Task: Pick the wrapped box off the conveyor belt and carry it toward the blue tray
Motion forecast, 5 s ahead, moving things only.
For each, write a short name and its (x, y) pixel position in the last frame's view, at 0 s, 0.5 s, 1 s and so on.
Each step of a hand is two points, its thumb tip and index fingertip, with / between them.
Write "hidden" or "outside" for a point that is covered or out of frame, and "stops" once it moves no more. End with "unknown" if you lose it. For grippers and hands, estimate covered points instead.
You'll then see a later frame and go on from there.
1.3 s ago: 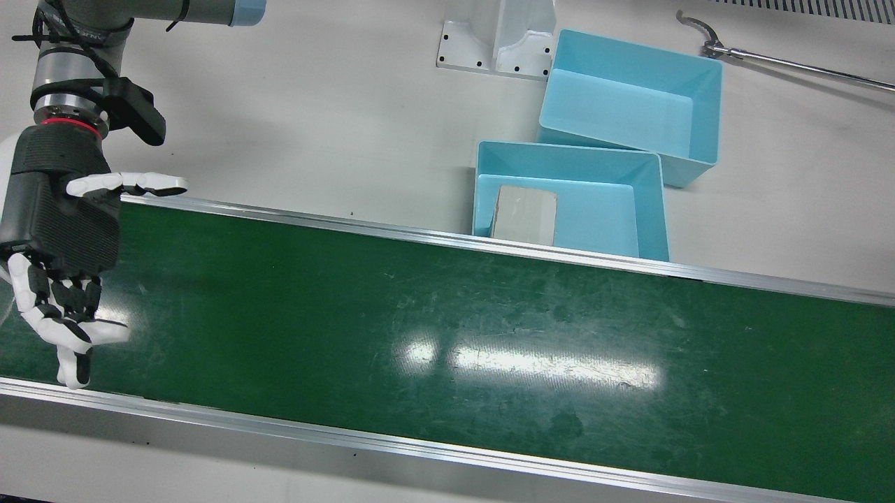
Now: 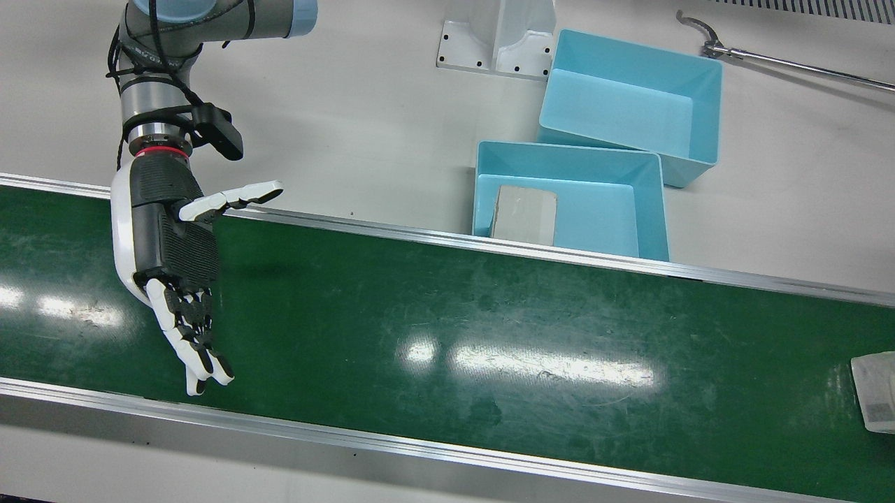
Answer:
plastic-wrapped grey box: (884, 391) (869, 382) (853, 373) (833, 368) (811, 363) (787, 358) (754, 353) (714, 348) (678, 343) (647, 338) (609, 333)
white and black robot hand: (281, 187)/(228, 380) (295, 187)/(245, 374) (309, 186)/(262, 367) (310, 186)/(262, 360) (309, 187)/(257, 353) (303, 191)/(247, 358) (306, 198)/(248, 375) (331, 204)/(281, 382) (351, 209)/(308, 386) (364, 212)/(325, 382) (369, 212)/(332, 380)

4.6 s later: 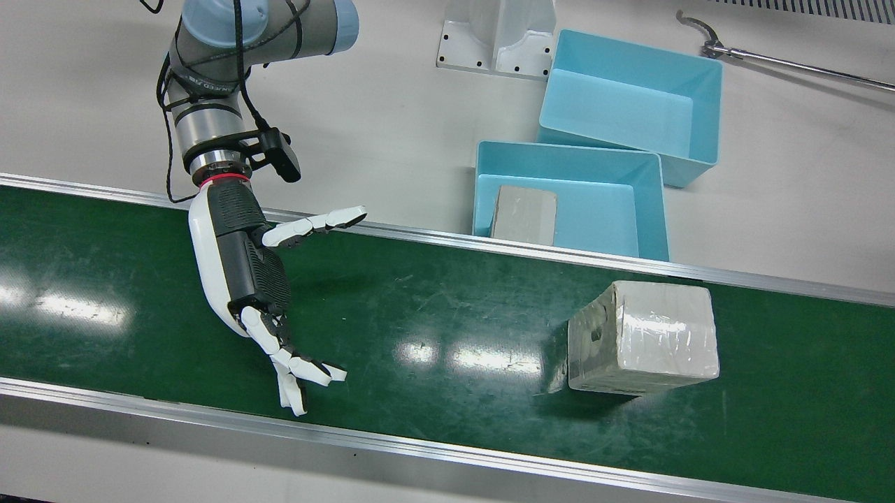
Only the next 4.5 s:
plastic-wrapped grey box: (640, 337) (601, 332) (565, 327) (533, 322) (500, 318) (468, 313) (478, 262) (518, 178) (558, 95) (563, 97)
white and black robot hand: (366, 212)/(329, 381) (369, 212)/(333, 379) (371, 214)/(336, 378) (380, 218)/(347, 380) (418, 233)/(389, 392) (457, 248)/(432, 404) (484, 211)/(471, 352) (504, 139)/(508, 257) (523, 67)/(545, 162) (528, 67)/(550, 153)

